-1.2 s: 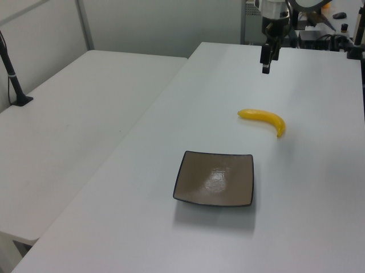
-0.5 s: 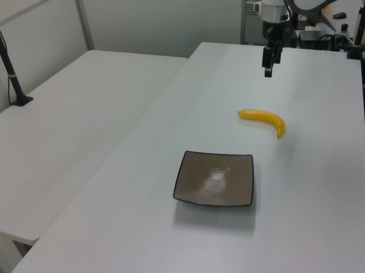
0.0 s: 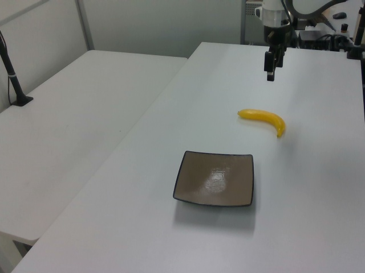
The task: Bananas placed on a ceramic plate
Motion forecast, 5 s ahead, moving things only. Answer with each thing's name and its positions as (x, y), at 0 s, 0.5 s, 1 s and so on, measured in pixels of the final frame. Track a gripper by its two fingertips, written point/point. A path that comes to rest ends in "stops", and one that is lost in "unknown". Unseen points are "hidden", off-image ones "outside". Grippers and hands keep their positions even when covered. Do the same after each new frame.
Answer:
yellow banana: (265, 118) (265, 118) (265, 118) (265, 118) (265, 118) (265, 118) (262, 116) (256, 107) (247, 103) (235, 108) (222, 126)
gripper: (279, 68)/(271, 81) (279, 83)/(271, 95) (274, 95)/(265, 106) (272, 104)/(261, 114) (277, 112)/(265, 122) (273, 119)/(269, 124) (272, 119)/(268, 123) (263, 108)/(259, 111) (258, 105)/(253, 108) (244, 112)/(239, 114) (234, 130)/(228, 133)

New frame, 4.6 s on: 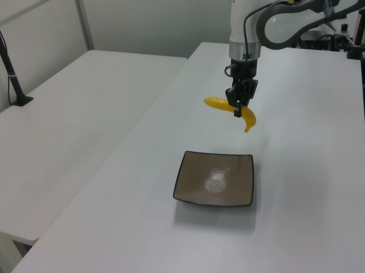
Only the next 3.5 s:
yellow banana: (233, 109) (221, 130) (223, 161) (215, 175) (209, 178) stops
gripper: (243, 114)/(238, 117) (231, 137)/(225, 140) (228, 156)/(219, 162) (227, 143)/(212, 153) (239, 119)/(233, 133) (256, 81)/(251, 95) (270, 59)/(263, 70) (272, 63)/(266, 74)

